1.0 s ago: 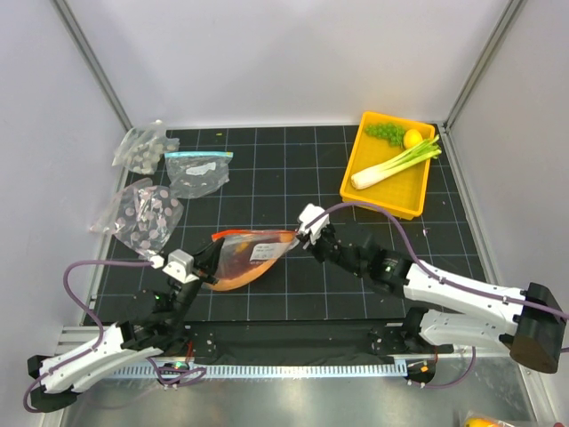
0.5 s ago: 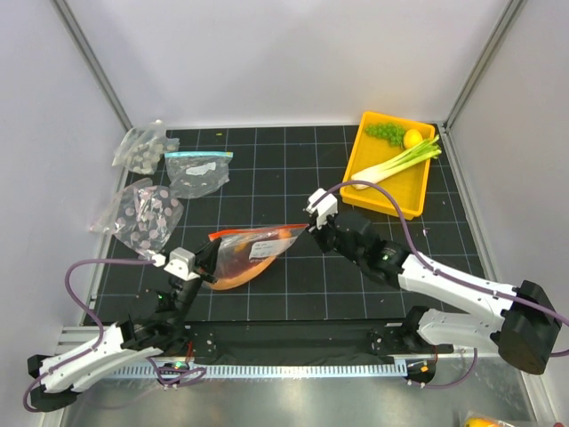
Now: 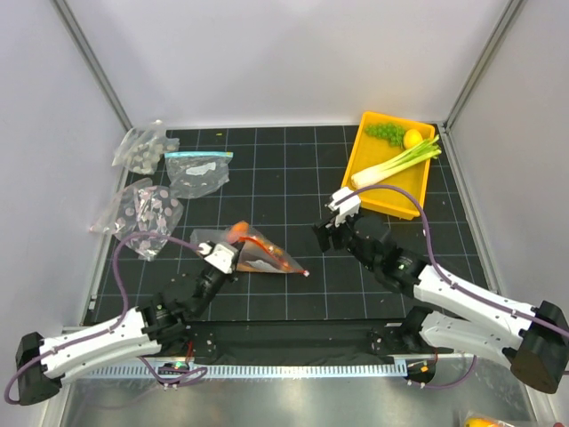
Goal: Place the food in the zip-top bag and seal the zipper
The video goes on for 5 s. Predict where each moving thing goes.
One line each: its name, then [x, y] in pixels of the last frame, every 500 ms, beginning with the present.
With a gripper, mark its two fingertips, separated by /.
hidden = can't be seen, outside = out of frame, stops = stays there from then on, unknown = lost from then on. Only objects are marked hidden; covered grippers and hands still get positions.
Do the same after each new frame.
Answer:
red-zipper clear bag with food: [249, 251] [247, 248] [238, 246] [239, 249] [241, 250] [249, 248] [259, 245] [294, 210] [317, 192] [328, 195] [329, 196]
robot's left gripper: [244, 239]/[244, 239] [251, 238]/[251, 238] [248, 236]/[248, 236] [247, 236]/[247, 236] [246, 237]/[246, 237] [248, 239]/[248, 239] [240, 233]/[252, 242] [229, 227]/[254, 242] [234, 229]/[257, 244] [232, 228]/[260, 246] [232, 228]/[262, 246]
robot's right gripper: [314, 226]/[335, 212] [285, 255]/[293, 242] [272, 270]/[274, 265] [275, 261]/[282, 244] [277, 254]/[285, 237] [274, 244]/[276, 238] [281, 236]/[281, 235] [313, 194]/[313, 194] [341, 197]/[345, 198] [362, 173]/[387, 179] [390, 183]/[419, 197]

